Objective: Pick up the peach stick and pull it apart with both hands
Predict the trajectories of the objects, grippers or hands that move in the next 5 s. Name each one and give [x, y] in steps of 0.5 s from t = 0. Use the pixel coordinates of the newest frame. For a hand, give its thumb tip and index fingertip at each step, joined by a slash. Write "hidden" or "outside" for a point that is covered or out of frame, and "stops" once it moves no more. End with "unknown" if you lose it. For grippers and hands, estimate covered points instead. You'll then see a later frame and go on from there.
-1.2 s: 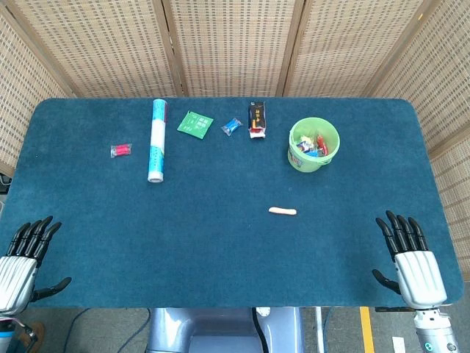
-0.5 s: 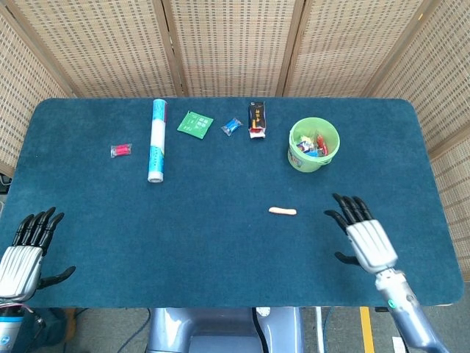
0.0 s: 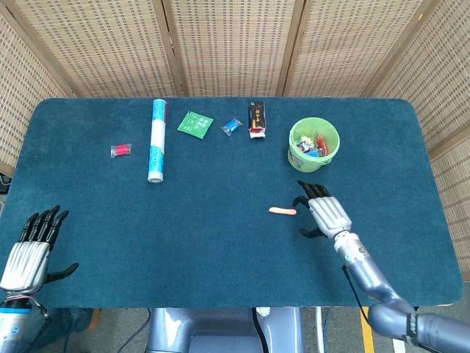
peach stick: [283, 211] [283, 211] [283, 211] [283, 211] [283, 213] [268, 210] [243, 196] [217, 183] [212, 191] [215, 193] [217, 193]
left hand: [78, 264]/[68, 211] [81, 263]/[72, 211] [80, 263]/[72, 211] [81, 263]/[73, 211] [81, 264]/[74, 212] [91, 252]/[89, 200] [131, 226]/[144, 177] [189, 211]/[206, 178] [200, 203]/[212, 178] [203, 201]/[213, 180] [208, 200]/[218, 182]
right hand: [299, 230]/[293, 205] [289, 221]/[285, 203] [287, 217]/[284, 207] [287, 215]/[286, 207] [289, 215]/[287, 207] [275, 212]/[273, 205] [249, 201]/[248, 193] [222, 188]/[222, 180] [217, 195]/[217, 188] [220, 197]/[220, 189] [223, 197]/[223, 189]

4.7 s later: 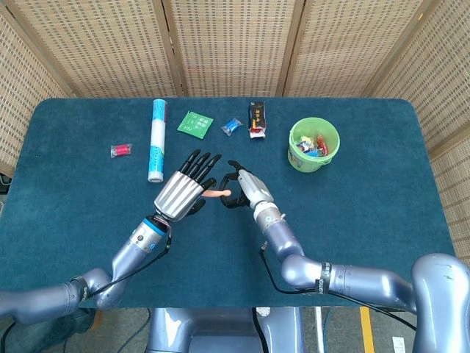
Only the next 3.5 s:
peach stick: [216, 193] [218, 193] [218, 196] [217, 196] [218, 196] [221, 193] [228, 190] [264, 194]
left hand: [204, 200]/[214, 180] [211, 200]/[220, 182] [217, 199]/[226, 184] [218, 198]/[224, 187] [216, 197]/[221, 188] [210, 192]/[214, 184] [189, 179]/[193, 172] [150, 158]/[153, 150]
right hand: [222, 197]/[222, 190] [223, 197]/[223, 189] [222, 200]/[222, 191] [222, 201]/[222, 192] [223, 200]/[223, 192] [230, 198]/[230, 190] [242, 198]/[242, 191] [266, 199]/[266, 191]

